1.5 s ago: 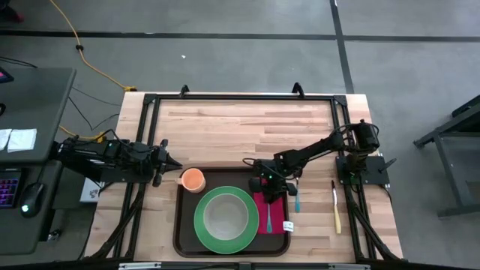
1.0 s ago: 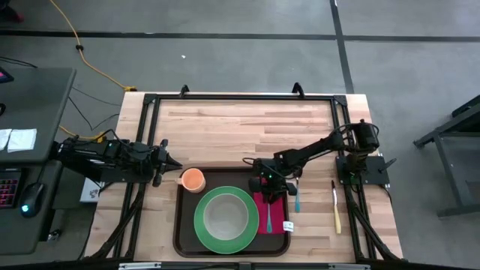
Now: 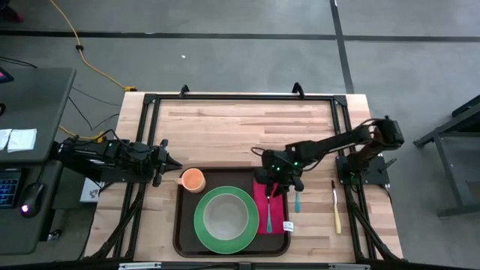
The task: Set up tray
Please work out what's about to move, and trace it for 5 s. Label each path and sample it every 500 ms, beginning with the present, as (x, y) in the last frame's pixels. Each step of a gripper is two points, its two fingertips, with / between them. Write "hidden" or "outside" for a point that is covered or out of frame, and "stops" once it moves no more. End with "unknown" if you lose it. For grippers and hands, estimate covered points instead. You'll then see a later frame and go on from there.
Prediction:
robot's left gripper: (182, 165)/(181, 168) (182, 165)/(181, 168) (182, 165)/(181, 168) (185, 163)/(184, 166) (185, 157)/(185, 160) stops
robot's right gripper: (266, 196)/(271, 197) (275, 180)/(280, 182) (281, 176)/(285, 177) (280, 175)/(285, 176) (280, 174)/(284, 174) (294, 180)/(299, 180) (299, 185)/(304, 186) (299, 189)/(305, 189) (297, 188)/(303, 188) (295, 183)/(301, 183) (296, 184)/(301, 184)

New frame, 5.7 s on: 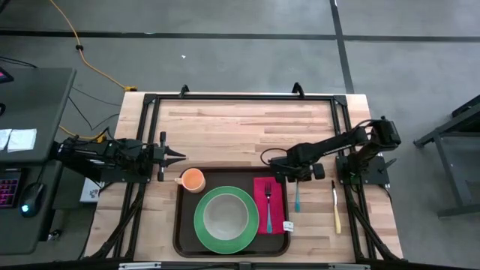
robot's right gripper: (295, 181)/(300, 181) (295, 181)/(300, 181) (296, 184)/(301, 183) (295, 185)/(300, 185) (295, 185)/(300, 184) (295, 185)/(299, 184) (297, 185)/(297, 184) (297, 186)/(297, 186) (298, 188)/(298, 188) (298, 185)/(298, 185) (289, 184)/(289, 184)

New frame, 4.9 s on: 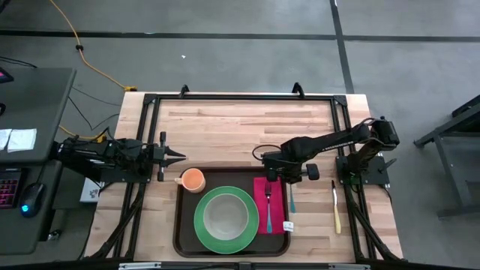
spoon with teal handle: (291, 187) (280, 191) (269, 195) (264, 199) (261, 203) (261, 204) stops
robot's right gripper: (290, 184)/(290, 184) (279, 184)/(279, 184) (268, 191)/(268, 191) (261, 195)/(261, 195) (259, 200)/(259, 200) (259, 201)/(259, 201) (261, 199)/(261, 199) (261, 199)/(261, 199) (259, 202)/(259, 202) stops

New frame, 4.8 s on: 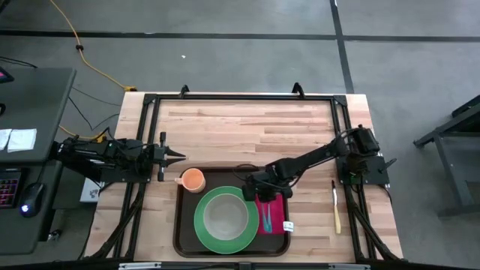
robot's right gripper: (261, 203)/(261, 203) (261, 205)/(261, 205) (261, 204)/(261, 204) (259, 204)/(259, 204) (260, 204)/(260, 204) (260, 205)/(261, 205) (260, 204)/(260, 204) (261, 201)/(262, 201) (272, 195)/(273, 195) (305, 205)/(306, 205) (320, 215)/(321, 215)

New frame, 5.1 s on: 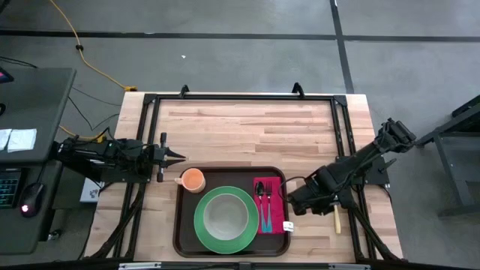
robot's right gripper: (321, 216)/(322, 216) (318, 220)/(319, 220) (325, 217)/(326, 217) (325, 220)/(331, 219) (324, 221)/(336, 218) (315, 225)/(328, 220) (320, 223)/(333, 219) (318, 222)/(332, 217) (320, 223)/(334, 220) (318, 225)/(331, 222) (322, 223)/(335, 220)

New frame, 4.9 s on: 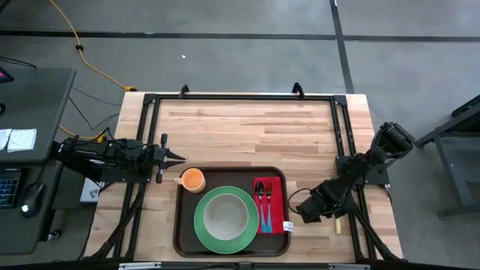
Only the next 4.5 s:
robot's right gripper: (321, 223)/(334, 220) (326, 218)/(338, 215) (329, 221)/(342, 218) (330, 219)/(342, 215) (329, 220)/(340, 216) (328, 218)/(340, 215) (326, 212)/(338, 210) (327, 211)/(337, 209) (330, 211)/(335, 210) (330, 212)/(332, 212)

